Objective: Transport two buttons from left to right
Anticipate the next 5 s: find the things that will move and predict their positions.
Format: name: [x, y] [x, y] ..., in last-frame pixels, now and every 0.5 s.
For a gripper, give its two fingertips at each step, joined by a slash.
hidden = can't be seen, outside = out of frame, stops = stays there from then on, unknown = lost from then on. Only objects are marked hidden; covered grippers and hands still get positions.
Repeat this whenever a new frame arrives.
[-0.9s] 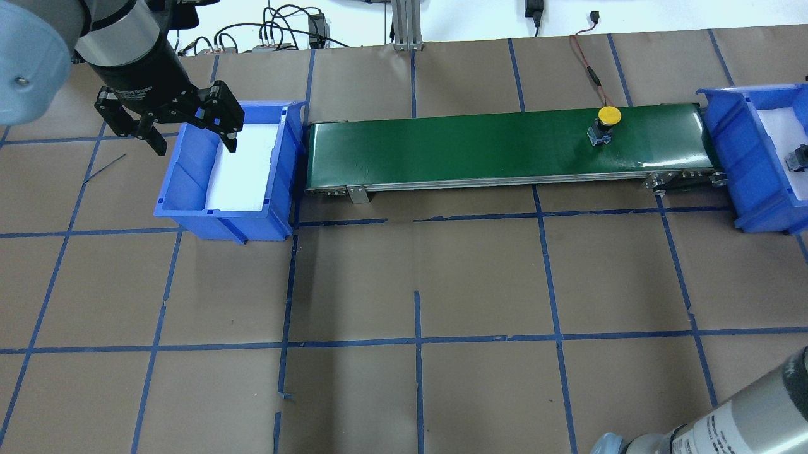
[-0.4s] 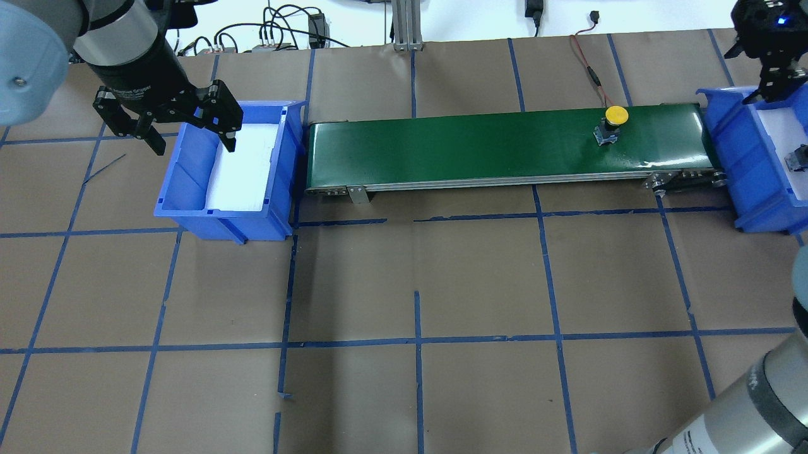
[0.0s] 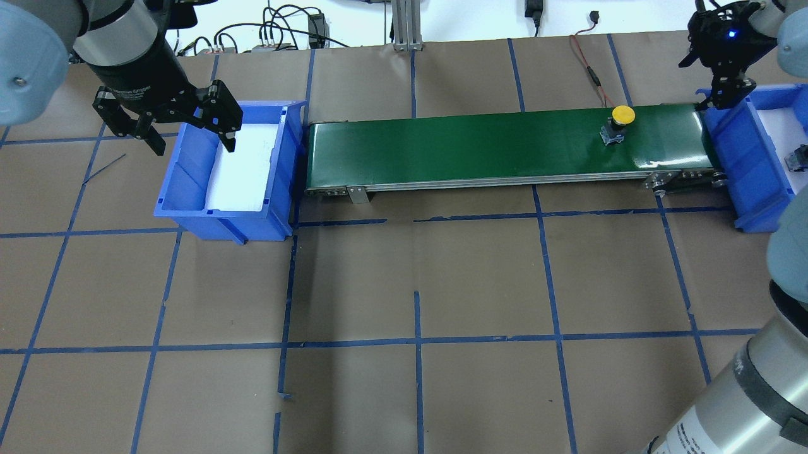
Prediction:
yellow push button: [617, 125] [624, 125] [632, 124] [640, 124] [645, 119] [650, 110] [732, 96] [798, 111] [793, 132] [792, 141] [791, 151]
robot's right gripper: [699, 106]/[684, 66] [668, 123]/[651, 86] [655, 133]/[637, 97] [651, 137]/[633, 102] [651, 138]/[634, 105] [652, 127]/[644, 111] [735, 99]/[727, 80] outside/[804, 104] [779, 155]/[773, 136] [783, 171]/[773, 145] [806, 175]/[790, 134]

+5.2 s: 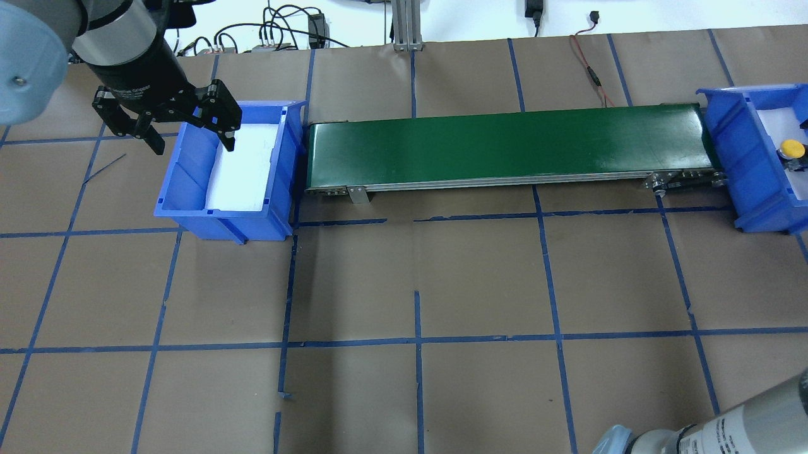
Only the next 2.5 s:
robot's right gripper: outside/[806, 128] [777, 139]/[787, 97] [636, 99]/[676, 62] [569, 91]/[629, 74] [559, 86]/[623, 79] [559, 90]/[622, 85]

